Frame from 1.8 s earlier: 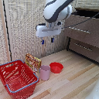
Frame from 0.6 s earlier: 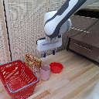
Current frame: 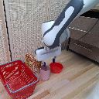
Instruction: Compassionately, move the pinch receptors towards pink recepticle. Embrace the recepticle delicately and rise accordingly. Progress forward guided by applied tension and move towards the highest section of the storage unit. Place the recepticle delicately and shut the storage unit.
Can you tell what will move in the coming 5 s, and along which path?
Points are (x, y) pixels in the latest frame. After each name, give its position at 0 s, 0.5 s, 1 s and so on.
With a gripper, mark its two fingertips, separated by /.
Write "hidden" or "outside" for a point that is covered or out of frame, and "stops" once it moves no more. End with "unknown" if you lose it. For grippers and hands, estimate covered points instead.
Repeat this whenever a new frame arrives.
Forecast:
pink cup: (45, 73) (45, 73) (43, 74) (41, 74) (42, 73) (44, 66) (45, 57) (44, 43) (43, 29) (45, 15) (47, 4)
gripper: (54, 61)/(46, 64) (54, 70)/(45, 73) (51, 70)/(43, 73) (49, 71)/(45, 72) (50, 70)/(46, 71) (52, 62)/(49, 63) (53, 53)/(49, 55) (52, 42)/(48, 43) (51, 29)/(47, 30) (52, 15)/(48, 16) outside

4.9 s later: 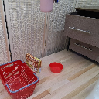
pink cup: (47, 4) hidden hidden hidden hidden hidden (91, 0) (92, 2) (92, 10) (91, 15) hidden
gripper: (55, 2)/(51, 3) outside outside outside outside outside outside outside outside outside/(97, 8) outside/(91, 6)

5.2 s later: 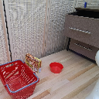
gripper: outside/(87, 6) (92, 2)/(80, 5) outside/(78, 3) outside/(79, 4) (87, 1)/(76, 9) (80, 10)/(71, 19) (70, 21)/(63, 29) (64, 25)/(59, 32) (67, 25)/(62, 33) (72, 27)/(67, 35) (77, 26)/(72, 34)

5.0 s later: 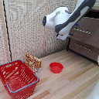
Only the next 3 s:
brown drawer with silver handle: (83, 28) (83, 28) (83, 28) (85, 25) (87, 24) (90, 24) (90, 24)
gripper: (77, 26)/(72, 34) (79, 26)/(75, 34) (78, 28)/(77, 30) (81, 25)/(80, 27) (84, 24)/(83, 26) (90, 22)/(89, 24) (89, 24)/(87, 26)

